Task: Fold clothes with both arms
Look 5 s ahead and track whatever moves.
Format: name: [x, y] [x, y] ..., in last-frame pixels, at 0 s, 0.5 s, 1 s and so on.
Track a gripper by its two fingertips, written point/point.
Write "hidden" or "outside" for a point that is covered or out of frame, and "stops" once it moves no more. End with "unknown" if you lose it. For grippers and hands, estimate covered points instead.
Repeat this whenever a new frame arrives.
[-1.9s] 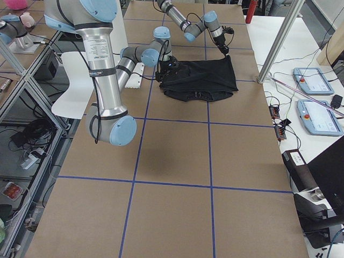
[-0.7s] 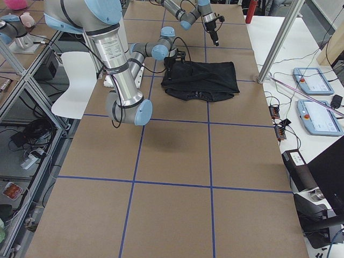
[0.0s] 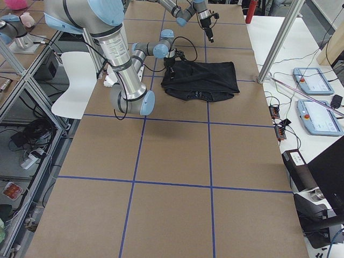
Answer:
robot's right gripper: [170, 77]/[171, 81] [168, 80]/[170, 82] [170, 80]/[170, 80] [160, 87]/[160, 87] [159, 89]/[159, 89] [159, 85]/[160, 90] [168, 82]/[160, 90] [172, 85]/[162, 92] [171, 87]/[161, 94] [170, 88]/[160, 94] [169, 89]/[161, 95]

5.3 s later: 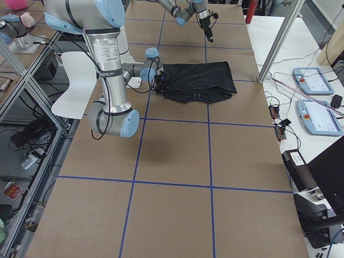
robot's left gripper: [209, 41]/[212, 43] [209, 41]/[212, 43] [206, 40]/[209, 40] [186, 50]/[192, 47] [171, 58]/[176, 57] [161, 63]/[166, 63] [160, 64]/[165, 64] [160, 65]/[163, 65] [160, 65]/[162, 65] [159, 61]/[159, 61] [157, 51]/[157, 51]
robot's right gripper: [167, 92]/[164, 93] [166, 91]/[166, 91] [165, 88]/[164, 89] [164, 87]/[164, 88] [164, 87]/[164, 87] [164, 87]/[164, 87] [164, 87]/[163, 87] [164, 87]/[163, 87] [164, 86]/[163, 86] [163, 85]/[163, 85] [159, 79]/[159, 79]

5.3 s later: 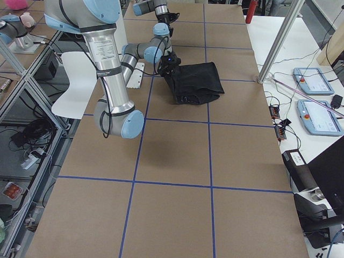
black shirt: [194, 82] [197, 82] [201, 82] stops
robot's left gripper: [170, 45]/[170, 45] [196, 46]/[196, 46] [215, 53]/[217, 53] [221, 49]/[228, 49] [218, 45]/[225, 45] [208, 30]/[209, 33] [207, 9]/[203, 14] outside outside outside outside
robot's right gripper: [170, 75]/[170, 75] [193, 76]/[193, 76] [215, 84]/[215, 84] [229, 79]/[222, 85] [234, 77]/[226, 84] [226, 91]/[220, 101] [211, 121]/[208, 134] [199, 149]/[200, 166] [188, 157]/[191, 175] [186, 154]/[189, 172] [187, 154]/[189, 172]

